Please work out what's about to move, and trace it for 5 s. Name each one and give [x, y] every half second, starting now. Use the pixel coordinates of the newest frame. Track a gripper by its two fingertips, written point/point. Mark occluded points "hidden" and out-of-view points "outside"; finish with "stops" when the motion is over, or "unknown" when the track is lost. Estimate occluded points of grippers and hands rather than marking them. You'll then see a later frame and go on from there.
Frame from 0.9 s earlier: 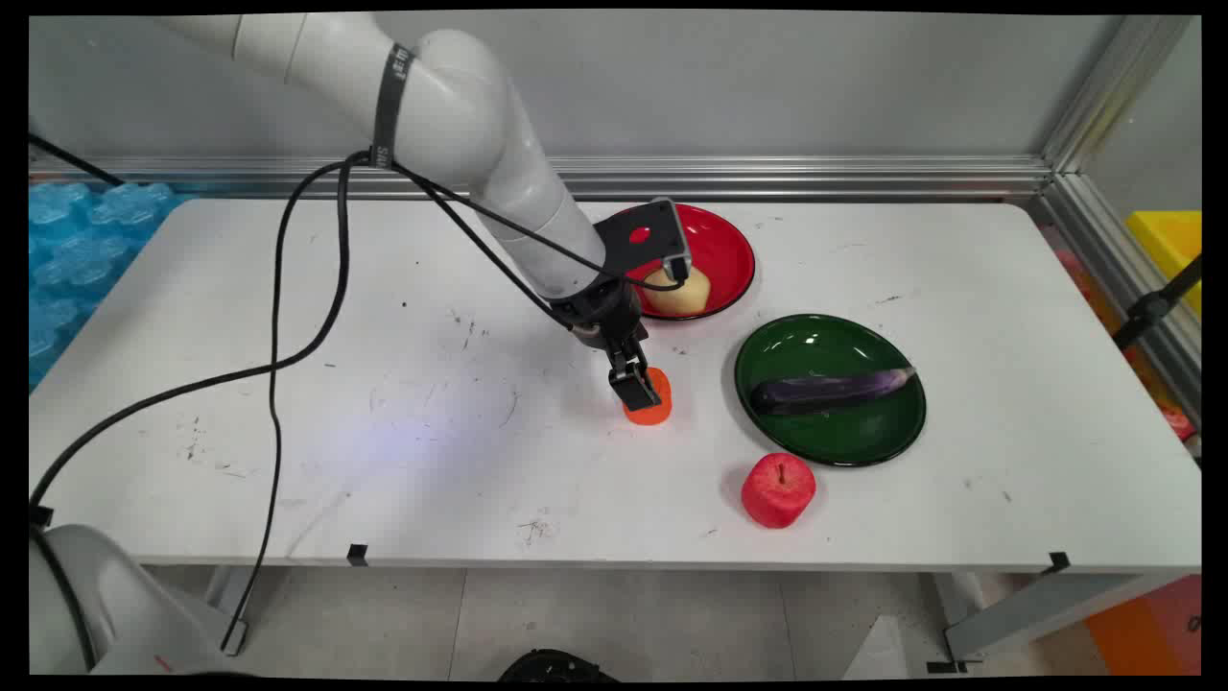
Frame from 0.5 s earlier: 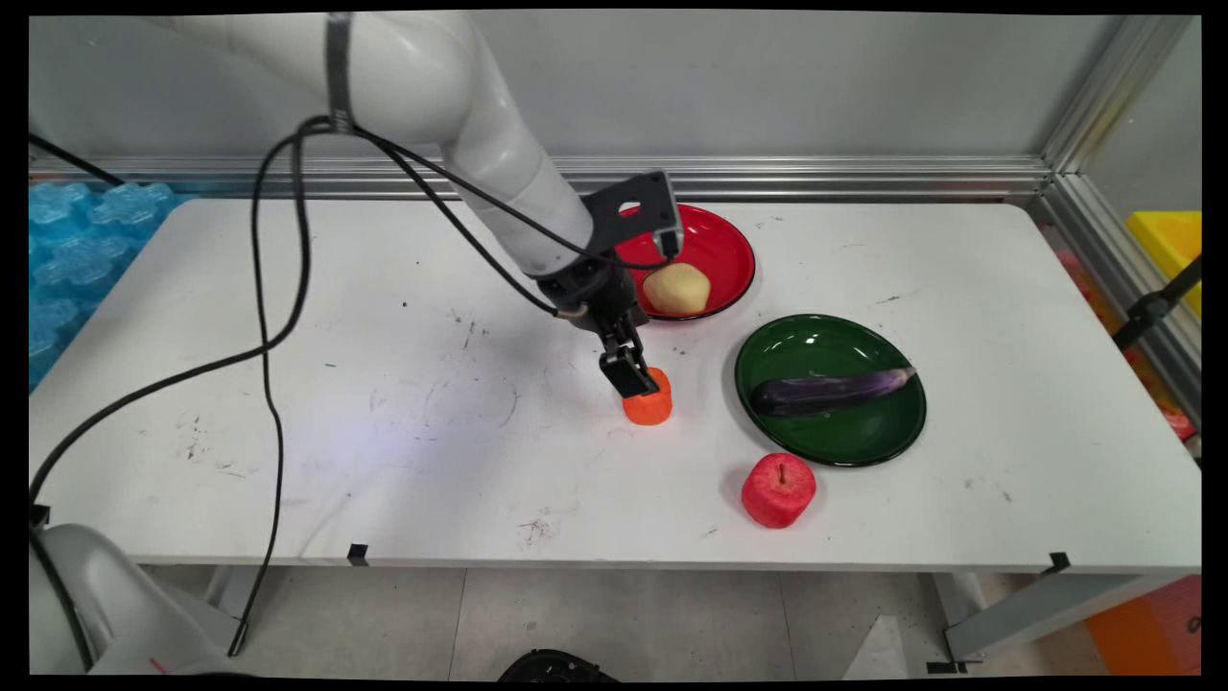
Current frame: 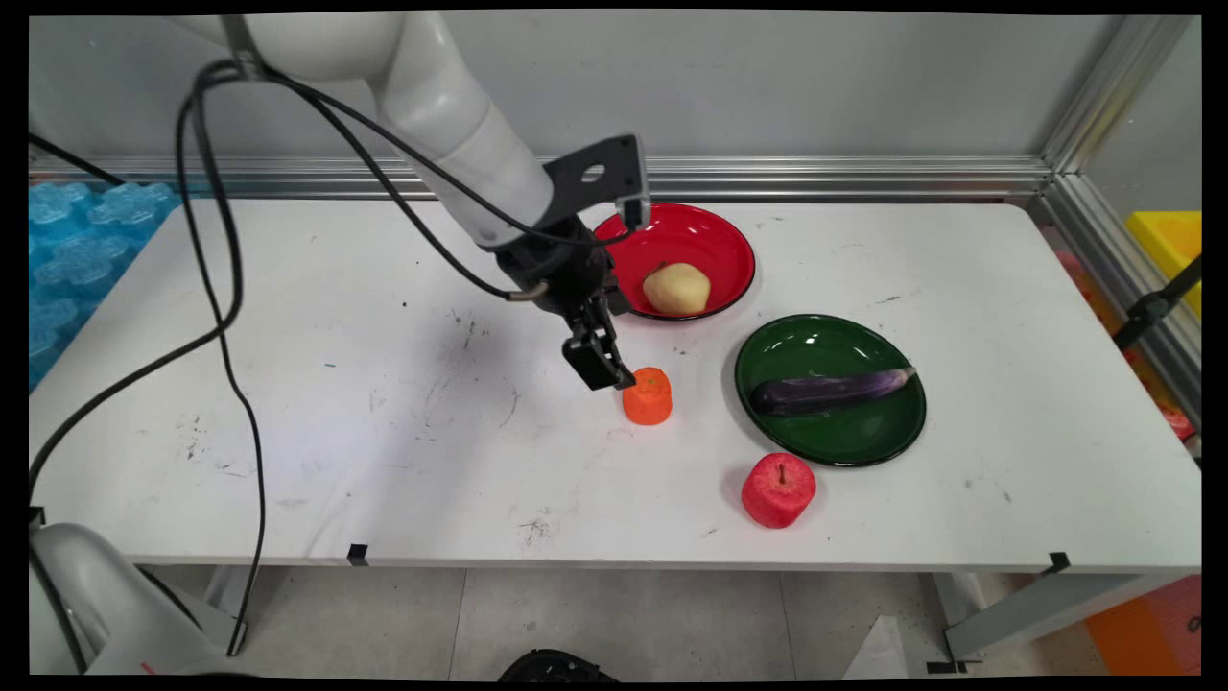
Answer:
purple eggplant: [827, 392] [827, 392] [827, 392] [827, 392] [827, 392] [828, 392] [823, 387] [796, 365] [739, 358] [658, 387] [622, 429]
robot gripper: [614, 386]/[620, 313] [641, 371]/[643, 295] [723, 374]/[713, 304] [805, 381]/[783, 318] [823, 415]/[806, 358] [826, 419]/[812, 372] [811, 404]/[803, 378] [770, 385]/[764, 358] [704, 382]/[700, 351] [616, 410]/[621, 378] [582, 450]/[589, 419]

